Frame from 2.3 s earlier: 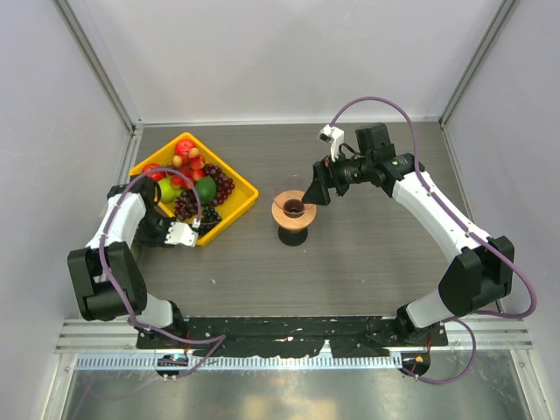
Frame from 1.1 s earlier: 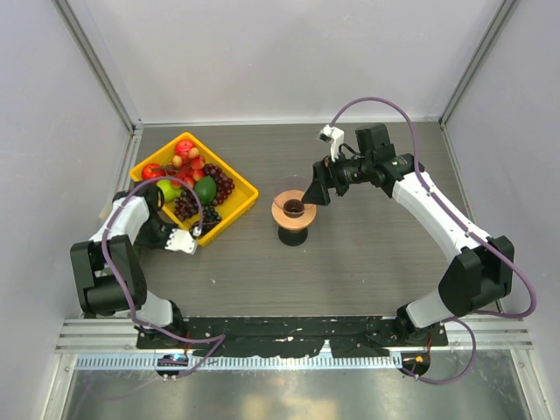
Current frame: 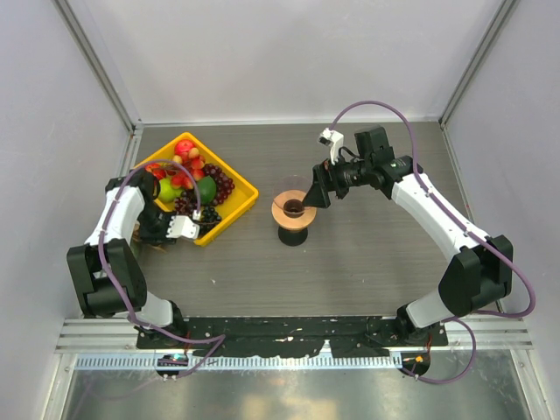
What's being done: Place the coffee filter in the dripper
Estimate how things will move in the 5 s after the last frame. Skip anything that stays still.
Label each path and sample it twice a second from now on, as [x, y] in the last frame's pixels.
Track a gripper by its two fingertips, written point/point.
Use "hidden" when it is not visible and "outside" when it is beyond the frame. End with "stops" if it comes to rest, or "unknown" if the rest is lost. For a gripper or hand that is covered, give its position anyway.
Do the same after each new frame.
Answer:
robot's left gripper: [161, 236]/[158, 246] [161, 240]/[159, 249] [166, 250]/[163, 258] [164, 245]/[163, 250] [163, 243]/[161, 247] [157, 240]/[156, 244] [158, 241]/[157, 242] [164, 236]/[164, 236] [169, 235]/[167, 240] [165, 234]/[160, 249] [161, 248]/[159, 252]

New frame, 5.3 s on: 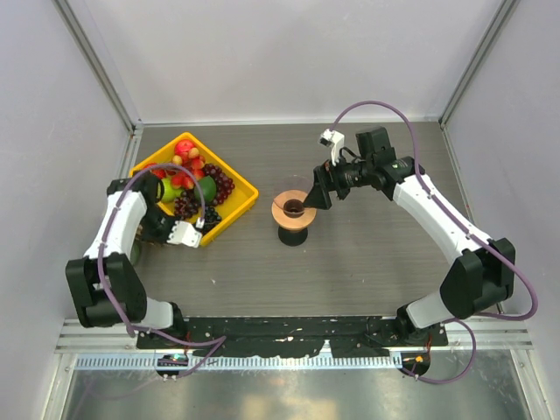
brown paper coffee filter: [147, 232] hidden hidden hidden hidden hidden [231, 186] [251, 180] [268, 185] [281, 198] [282, 209]
robot's left gripper: [164, 243]/[163, 244] [174, 204]/[174, 208] [169, 239]/[162, 262] [166, 241]/[162, 252] [165, 243]/[165, 244] [182, 175]/[182, 176] [251, 176]/[252, 177] [269, 169]/[269, 170] [267, 174]/[267, 174] [251, 167]/[254, 186] [258, 193]/[258, 212]
robot's right gripper: [304, 205]/[318, 190] [308, 190]/[322, 169] [307, 187]/[322, 165] [309, 190]/[324, 169] [310, 192]/[326, 171] [306, 177]/[322, 157] [280, 190]/[286, 156] [268, 196]/[269, 174] [277, 192]/[277, 191] [290, 199]/[290, 198] [295, 214]/[295, 213]

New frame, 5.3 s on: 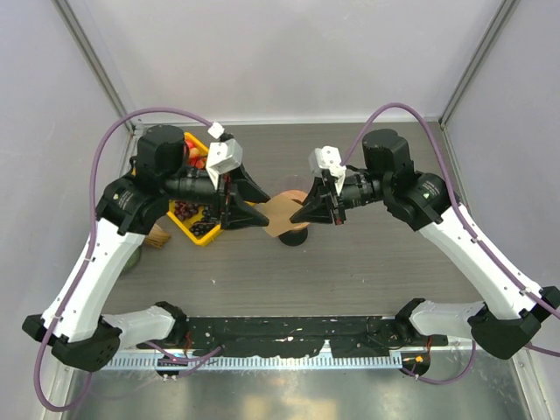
brown paper coffee filter: [282, 214] [284, 214] [284, 216] [285, 221] [285, 223] [284, 223] [282, 223] [282, 226] [282, 230] stops
robot's left gripper: [271, 201]/[270, 221] [264, 205]/[264, 206] [254, 204]/[254, 213] [260, 212]/[260, 219] [262, 210]/[262, 215] [266, 218]/[266, 222] [271, 219]/[270, 225] [267, 209]/[266, 218] [254, 216]/[252, 229] [260, 225]/[258, 233] [261, 229]/[261, 230]
robot's right gripper: [291, 219]/[291, 218] [290, 215]/[289, 214] [295, 219]/[294, 218] [295, 223]/[295, 222] [295, 226]/[295, 225] [294, 224]/[293, 222] [290, 220]/[289, 219] [289, 219]/[289, 218] [294, 227]/[294, 226] [293, 232]/[293, 231] [293, 233]/[293, 232]

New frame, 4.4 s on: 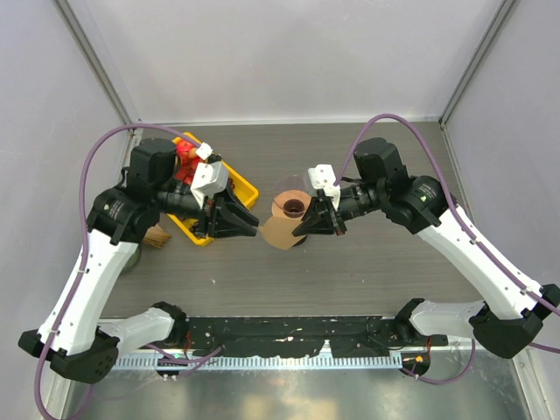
brown paper coffee filter: [283, 233] [282, 234] [282, 235] [281, 235] [280, 233] [279, 232] [282, 231] [283, 226] [272, 225] stops
robot's left gripper: [259, 224]/[257, 232] [261, 230]/[260, 231] [264, 228]/[263, 230] [263, 235]/[263, 236] [263, 237]/[263, 238] [269, 231]/[268, 232] [273, 221]/[273, 222] [270, 209]/[270, 210] [255, 211]/[252, 250] [270, 222]/[270, 227] [269, 225]/[269, 226]
robot's right gripper: [293, 232]/[293, 231] [293, 233]/[293, 232] [292, 234]/[292, 233] [291, 233]/[290, 232] [288, 230]/[287, 229] [284, 234]/[284, 233] [285, 235]/[285, 234] [291, 237]/[291, 236] [292, 234]/[292, 232] [281, 221]/[281, 219] [284, 224]/[281, 201]

